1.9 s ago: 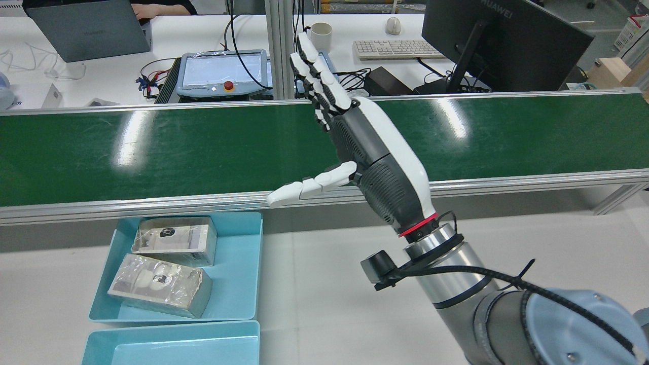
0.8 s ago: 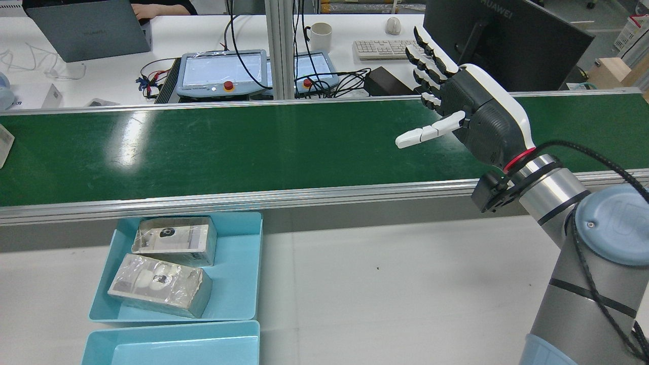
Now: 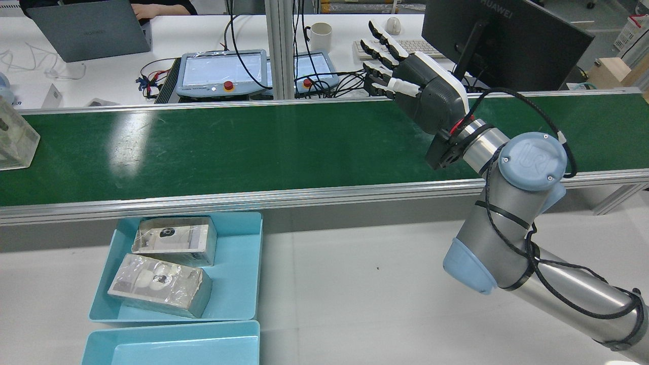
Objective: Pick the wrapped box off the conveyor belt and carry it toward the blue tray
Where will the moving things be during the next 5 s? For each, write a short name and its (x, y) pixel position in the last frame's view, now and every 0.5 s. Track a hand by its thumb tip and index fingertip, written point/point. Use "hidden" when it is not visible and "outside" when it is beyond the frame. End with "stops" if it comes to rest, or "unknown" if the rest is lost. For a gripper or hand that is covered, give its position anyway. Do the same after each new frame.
plastic-wrapped white box: (12, 132) (18, 126) (26, 123) (35, 122) (47, 121) (61, 121) (77, 120) (93, 120) (111, 119) (128, 118) (145, 117)
five-fingered robot hand: (389, 85)/(369, 21) (390, 109)/(357, 18) (402, 80)/(386, 1) (396, 85)/(383, 0) (395, 84)/(383, 0) (401, 78)/(388, 1) (410, 78)/(399, 2) (412, 79)/(403, 6) (407, 74)/(403, 3) (407, 75)/(404, 5) (407, 82)/(403, 9)

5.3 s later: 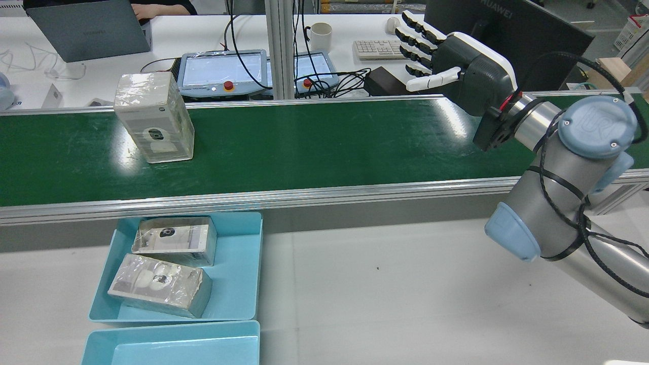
plastic-wrapped white box: (154, 117) (171, 116) (187, 116) (204, 115) (220, 114) (236, 114) (252, 113) (269, 112) (284, 112) (300, 111) (315, 111)
five-fingered robot hand: (408, 86)/(403, 12) (404, 91)/(398, 18) (401, 95)/(394, 24) (393, 93)/(391, 27) (392, 93)/(389, 27) (392, 94)/(389, 27) (392, 97)/(387, 28) (391, 100)/(386, 29) (381, 102)/(379, 39) (366, 115)/(367, 52) (357, 118)/(356, 54)

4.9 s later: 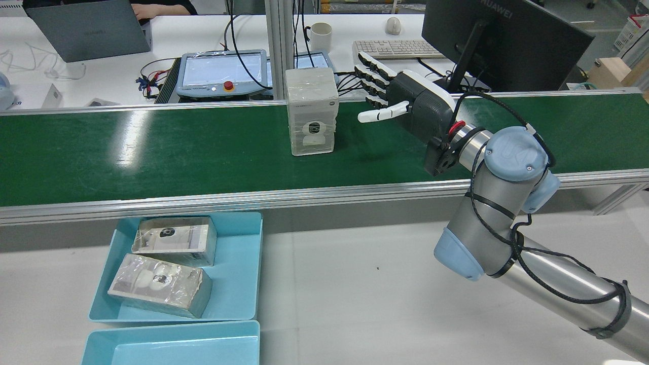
plastic-wrapped white box: (311, 111) (327, 110) (342, 109) (351, 108) (344, 108) (307, 131) (251, 183) (219, 230) (209, 247) (208, 258) (209, 271)
five-fingered robot hand: (359, 118)/(359, 54) (351, 118)/(348, 55) (346, 119)/(344, 60) (346, 112)/(345, 67) (349, 92)/(349, 61) (319, 103)/(317, 76) (262, 155)/(259, 121) (226, 204)/(224, 162) (207, 264)/(191, 195) (209, 273)/(189, 178) (219, 254)/(206, 139)

